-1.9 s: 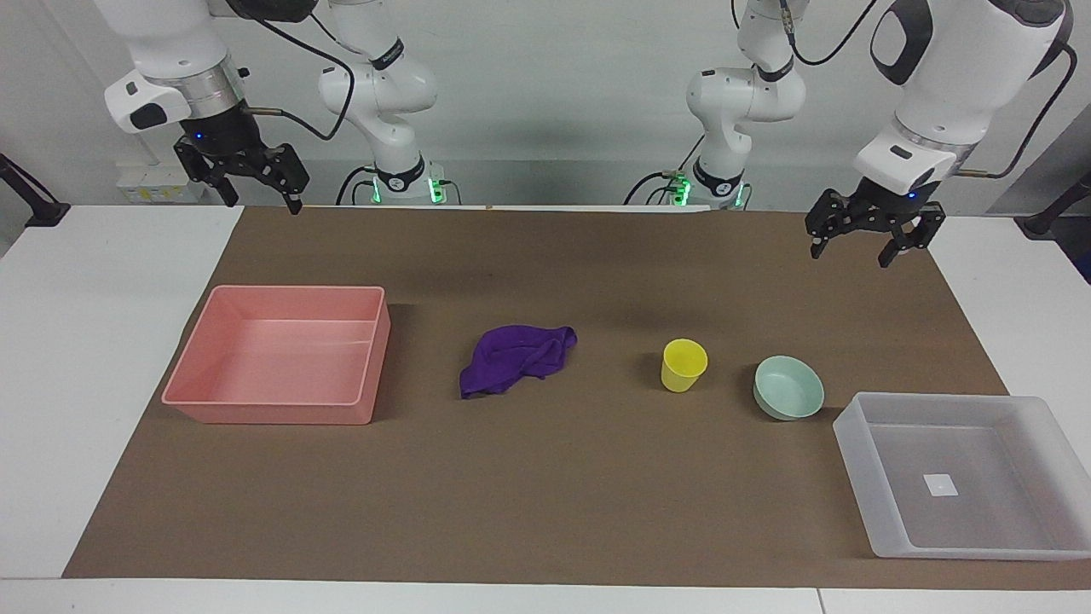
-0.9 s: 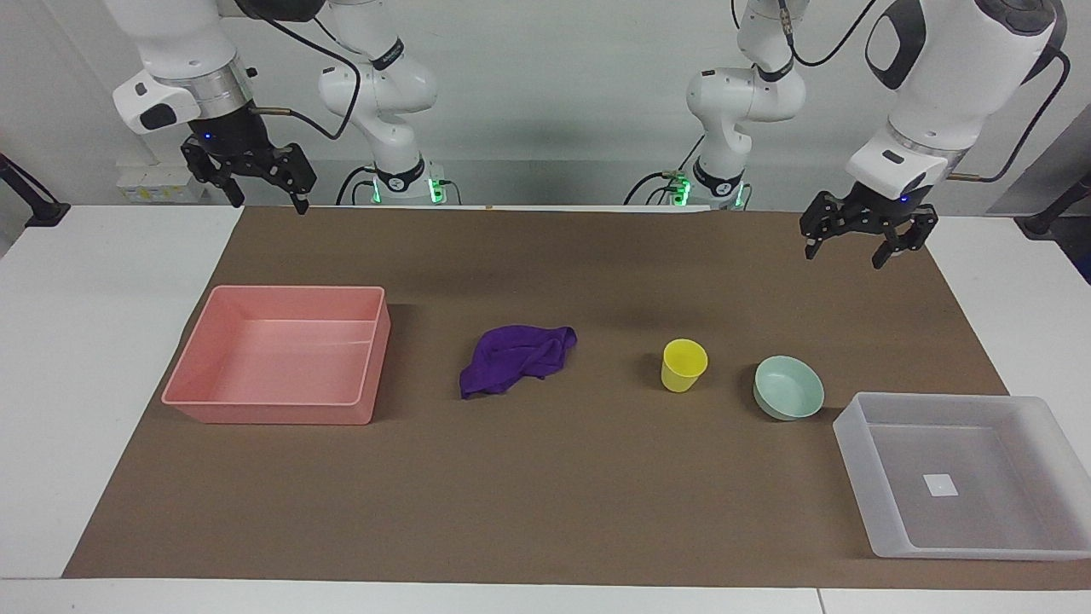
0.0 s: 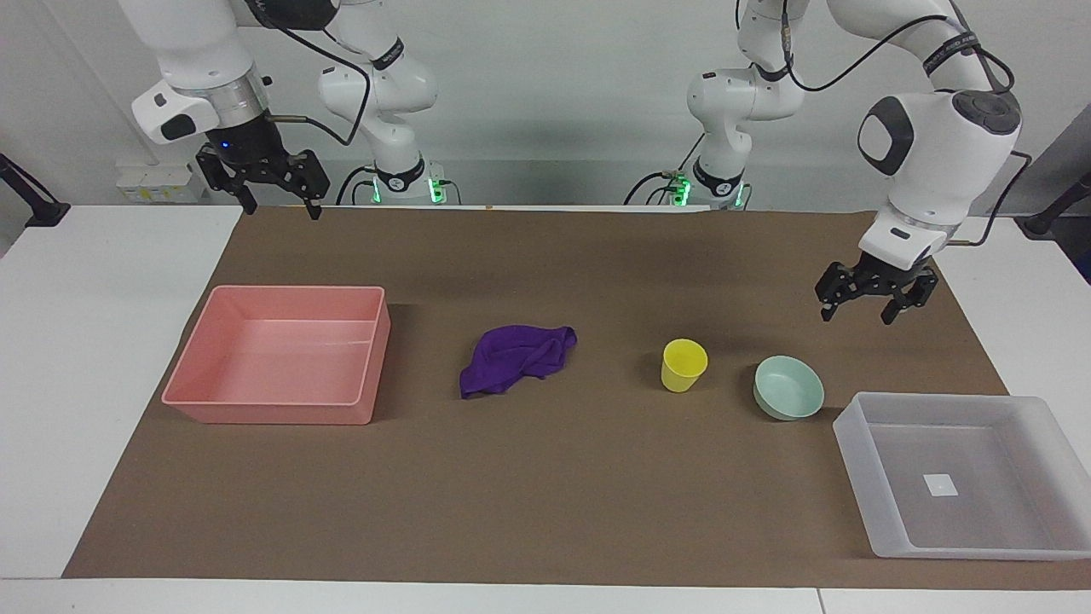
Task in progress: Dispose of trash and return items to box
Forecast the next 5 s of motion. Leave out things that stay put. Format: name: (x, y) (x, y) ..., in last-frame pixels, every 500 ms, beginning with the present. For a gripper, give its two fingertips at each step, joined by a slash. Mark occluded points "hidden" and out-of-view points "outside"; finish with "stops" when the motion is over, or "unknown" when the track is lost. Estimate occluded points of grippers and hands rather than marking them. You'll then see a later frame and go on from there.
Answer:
purple cloth: (516, 358) (516, 358) (516, 358) (516, 358) (517, 357) (522, 354) (515, 343) (428, 323) (315, 285) (299, 317) (299, 344)
mint green bowl: (788, 387) (788, 387) (788, 387) (788, 387) (790, 390) (819, 388) (904, 402) (1009, 455) (1004, 490) (970, 485) (940, 474)
robot's left gripper: (829, 318)/(885, 320) (810, 353)/(858, 348) (797, 366)/(835, 352) (790, 390)/(817, 370) (801, 387)/(807, 383) (829, 373)/(830, 373) (927, 391)/(927, 390) (1029, 437)/(1029, 436) (1024, 475)/(1025, 475) (988, 479)/(988, 479) (960, 458)/(962, 457)
robot's right gripper: (255, 210)/(316, 215) (354, 280)/(411, 279) (446, 349)/(496, 345) (463, 358)/(510, 354) (475, 366)/(515, 361) (500, 362)/(505, 362) (495, 334)/(499, 334) (424, 307)/(428, 307) (297, 266)/(302, 267) (259, 299)/(264, 299) (288, 342)/(292, 342)

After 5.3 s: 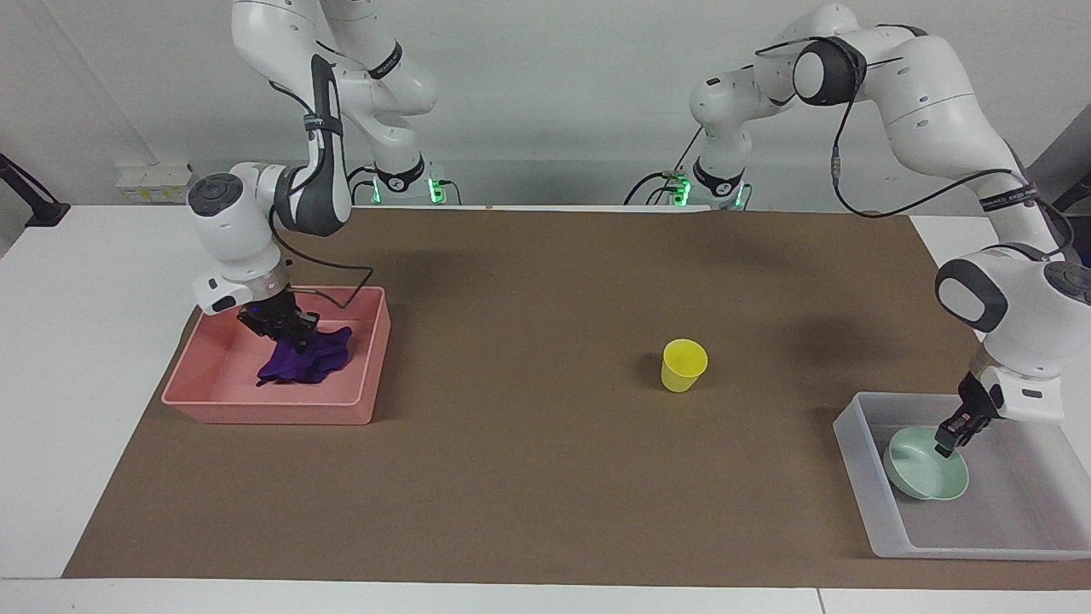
yellow cup: (684, 365) (684, 365) (684, 365) (684, 365) (684, 365) (684, 365) (684, 365) (685, 364) (718, 367) (825, 384) (944, 417)
robot's left gripper: (946, 453)/(960, 443) (949, 429)/(970, 416) (881, 370)/(917, 360) (744, 344)/(797, 344) (707, 345)/(758, 348) (697, 345)/(747, 349) (689, 354)/(738, 359) (686, 369)/(706, 371) (719, 372)/(720, 372) (843, 387)/(845, 387) (964, 416)/(966, 415)
robot's right gripper: (287, 347)/(302, 349) (275, 332)/(324, 339) (258, 273)/(311, 283) (225, 203)/(282, 215) (216, 191)/(276, 201) (227, 197)/(285, 204) stops

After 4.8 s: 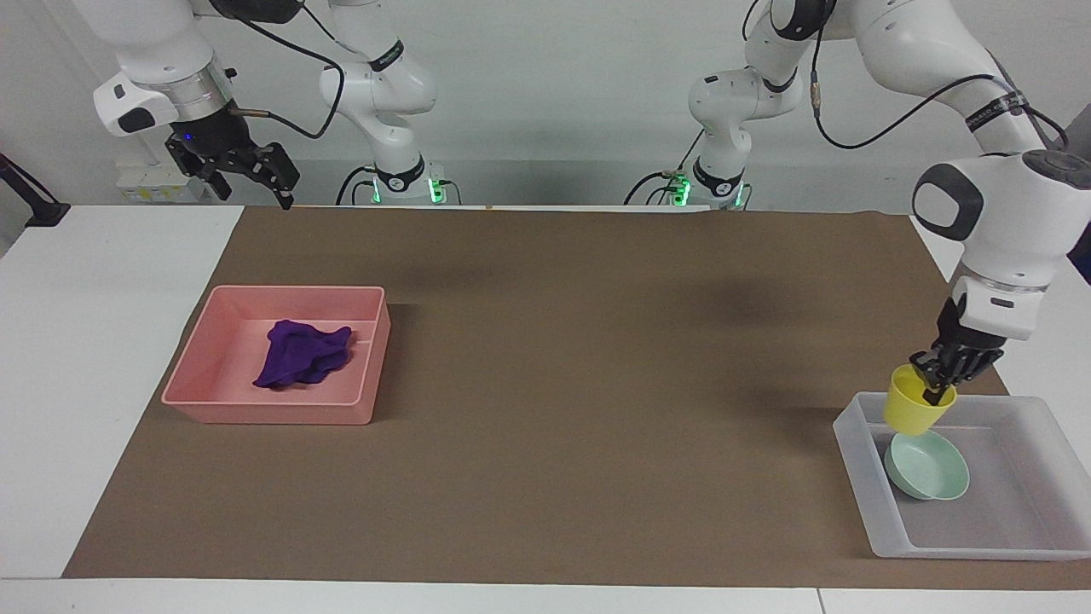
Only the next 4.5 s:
yellow cup: (917, 401) (947, 430) (945, 450) (934, 454) stops
robot's left gripper: (934, 401)/(936, 400) (967, 442)/(969, 441) (968, 451)/(970, 450) (949, 453)/(951, 452) (936, 454)/(960, 445) (912, 402)/(970, 401) (823, 313)/(884, 321) (815, 260)/(877, 270) (821, 254)/(882, 263) (835, 251)/(897, 259)

